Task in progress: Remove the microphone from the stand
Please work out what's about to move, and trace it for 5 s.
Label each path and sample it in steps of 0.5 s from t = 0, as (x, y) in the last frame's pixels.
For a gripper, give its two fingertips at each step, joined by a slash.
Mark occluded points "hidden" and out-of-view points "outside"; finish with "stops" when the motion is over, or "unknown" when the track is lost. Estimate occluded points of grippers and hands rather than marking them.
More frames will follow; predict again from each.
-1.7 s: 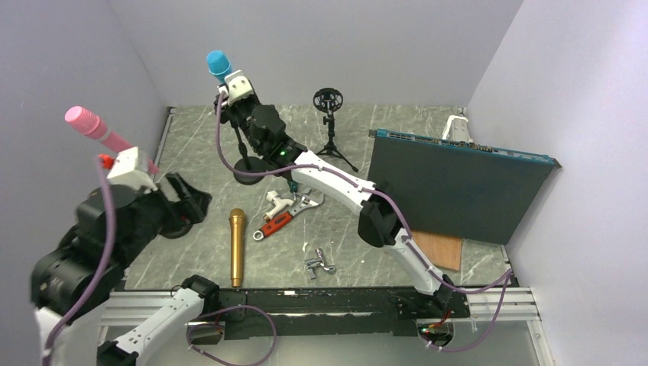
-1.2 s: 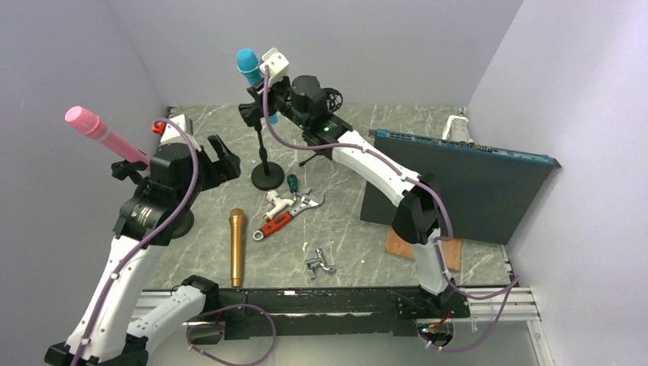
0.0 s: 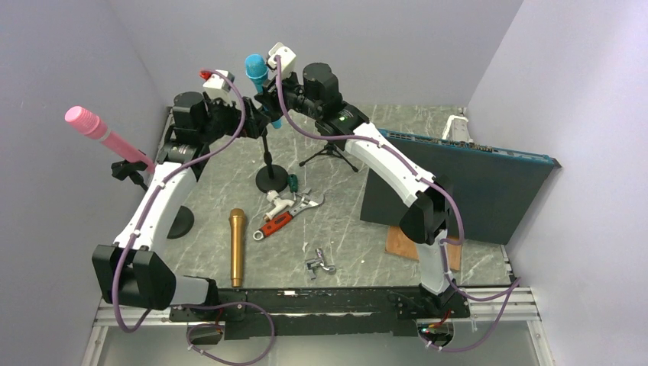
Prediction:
blue microphone: (264, 90) (264, 90) (264, 91) (262, 91) (260, 90) (270, 90) (276, 90) (276, 90) (272, 73) (261, 41) (319, 57)
robot's left gripper: (244, 114)/(269, 119) (256, 111)/(276, 117) (252, 120)/(273, 126) (253, 120)/(266, 124) (248, 119)/(261, 124) (251, 123)/(267, 128) (249, 120)/(268, 129) (259, 115)/(272, 122) (266, 120)/(269, 122) (258, 118)/(268, 123) (248, 121)/(272, 130)
robot's right gripper: (256, 97)/(263, 89) (256, 97)/(263, 89) (257, 96)/(264, 88) (256, 98)/(264, 89) (250, 89)/(258, 82) (259, 94)/(267, 87) (268, 92)/(276, 86) (267, 94)/(275, 87) (266, 93)/(274, 86) (250, 41)/(260, 34) (314, 40)/(327, 35)

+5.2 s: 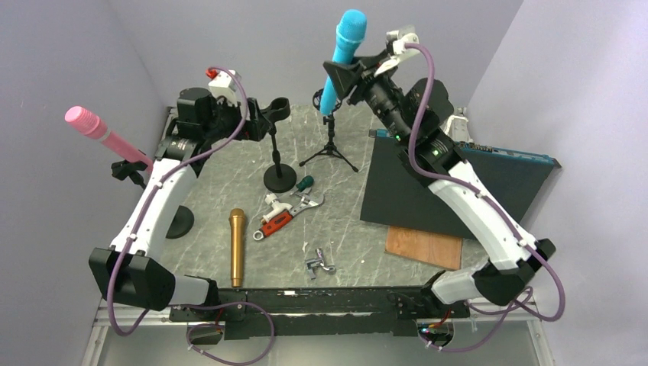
blue microphone: (341, 63) (359, 86) (365, 97) (368, 104) (363, 111) (346, 119) (323, 131) (283, 158) (266, 169) (259, 171) (246, 176)
robot's left gripper: (243, 120)/(270, 124) (246, 95)/(264, 89) (256, 103)/(272, 97) (262, 114)/(278, 110) (261, 138)/(279, 132) (240, 108)/(265, 101) (248, 151)/(268, 156) (241, 195)/(259, 199) (250, 191)/(266, 190) (253, 188)/(267, 188) (248, 187)/(257, 188)
robot's right gripper: (328, 61)/(340, 56) (347, 88)/(358, 83) (353, 100)/(364, 95) (354, 103)/(365, 99) (360, 110)/(371, 105) (340, 116)/(350, 112) (314, 126)/(322, 124) (265, 163)/(273, 161) (253, 165)/(261, 165) (246, 167)/(253, 167) (240, 166)/(260, 165)

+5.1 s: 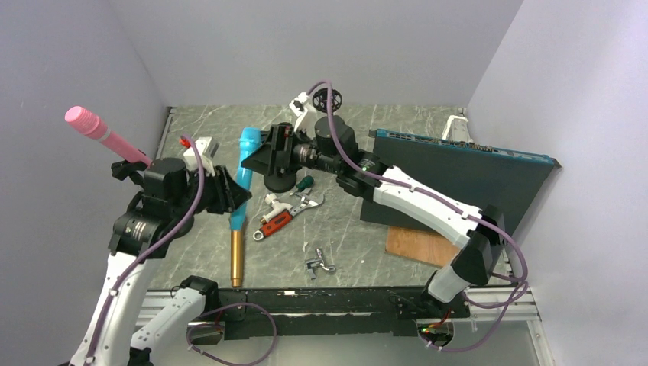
blue microphone: (244, 177) (231, 204) (221, 227) (221, 231) (211, 236) (201, 242) (201, 242) (201, 242) (202, 242) (205, 242) (213, 240)
pink microphone: (109, 139) (109, 139) (109, 139) (109, 139) (109, 139) (109, 139) (109, 139) (109, 139) (109, 139) (114, 135) (133, 121)
black round-base stand with spring clip: (155, 200) (155, 200) (155, 200) (155, 200) (155, 200) (155, 200) (155, 200) (155, 200) (155, 200) (156, 198) (163, 188)
robot's left gripper: (241, 193)/(250, 194) (214, 241)/(224, 239) (218, 238)/(228, 234) (219, 245)/(229, 241) (218, 244)/(234, 238) (221, 225)/(241, 216) (167, 151)/(195, 139) (108, 157)/(146, 133) (100, 168)/(131, 141) (114, 137)/(134, 125) (129, 121)/(141, 115)
robot's right gripper: (244, 162)/(265, 158) (301, 131)/(324, 130) (309, 141)/(332, 139) (307, 138)/(331, 135) (309, 134)/(334, 128) (314, 139)/(340, 134) (316, 134)/(343, 127) (323, 139)/(350, 130) (333, 143)/(359, 132) (331, 147)/(358, 133) (336, 145)/(365, 130)

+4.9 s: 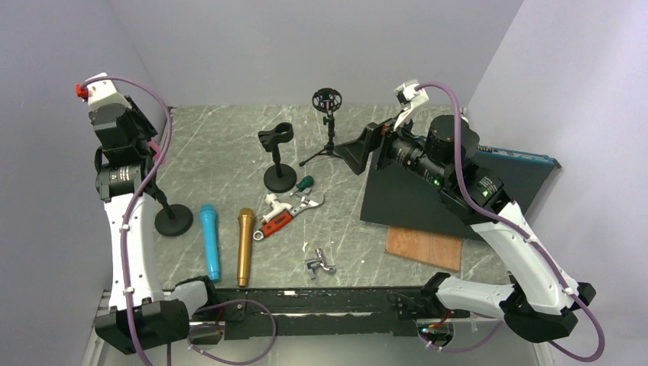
pink microphone: (128, 124) (150, 109) (182, 90) (208, 98) stops
black round-base stand with spring clip: (158, 193) (180, 171) (207, 152) (227, 161) stops
robot's left gripper: (126, 123)/(138, 117) (143, 106)/(154, 100) (187, 83)/(197, 78) (202, 93)/(213, 90) (196, 99)/(224, 87) (188, 127)/(216, 111) (170, 184)/(200, 167) (132, 207)/(171, 191) (130, 206)/(173, 196) (137, 210)/(180, 203) (135, 211)/(177, 202)
robot's right gripper: (336, 145)/(364, 130) (335, 145)/(363, 130) (332, 145)/(361, 131) (331, 145)/(359, 131) (328, 146)/(355, 132) (319, 141)/(346, 130) (281, 139)/(308, 129) (252, 108)/(283, 97) (207, 104)/(236, 89) (193, 105)/(219, 88) (197, 104)/(211, 93)

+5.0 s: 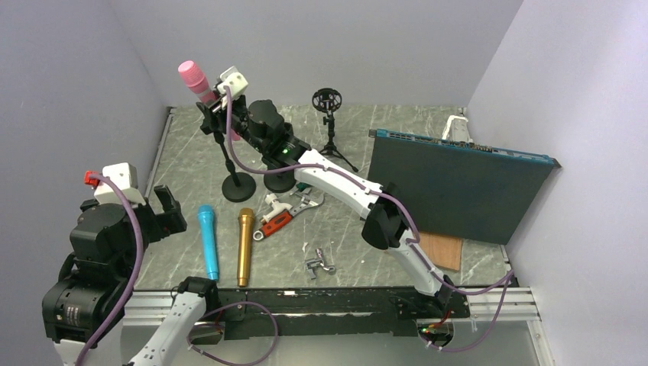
pink microphone: (209, 99) (216, 109) (240, 105) (245, 111) (247, 111) (248, 111) (249, 110) (249, 110) (248, 111) (259, 89) (282, 65)
robot's left gripper: (135, 211)/(177, 202) (154, 208)/(193, 199) (184, 179)/(218, 174) (200, 134)/(233, 147) (216, 129)/(242, 150) (223, 128)/(244, 149) (239, 127)/(249, 138) (234, 126)/(250, 145) (241, 136)/(244, 141) (235, 136)/(243, 145) (218, 137)/(228, 144)
robot's right gripper: (198, 104)/(211, 94) (208, 115)/(216, 106) (232, 111)/(237, 102) (234, 119)/(237, 109) (234, 120)/(237, 110) (238, 119)/(240, 109) (238, 119)/(241, 109) (238, 119)/(241, 110) (239, 119)/(241, 110) (235, 103)/(239, 95) (268, 67)/(276, 58)

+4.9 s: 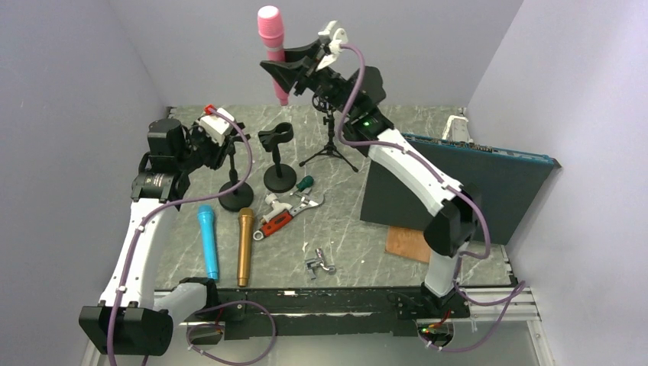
pink microphone: (275, 55) (312, 113) (323, 119) (323, 126) (325, 133) (327, 141) (328, 148) (328, 169) (326, 172) (319, 181) (308, 189)
black round-base stand with spring clip: (233, 171) (225, 169) (224, 169) (223, 167) (220, 166) (218, 165) (218, 165) hidden hidden hidden (218, 165)
robot's left gripper: (221, 138)/(231, 145) (208, 135)/(220, 141) (201, 138)/(214, 142) (204, 141)/(216, 144) (206, 156)/(218, 159) (184, 143)/(217, 144) (208, 149)/(233, 139) (278, 177)/(294, 177) (301, 142)/(324, 139) (311, 149)/(321, 147) (285, 168)/(299, 167)
robot's right gripper: (262, 61)/(269, 52) (299, 121)/(306, 112) (311, 123)/(318, 114) (311, 133)/(318, 125) (317, 140)/(324, 132) (316, 144)/(323, 136) (317, 150)/(324, 145) (318, 170)/(325, 166) (313, 175)/(320, 170) (308, 181)/(314, 176) (305, 182)/(325, 167)

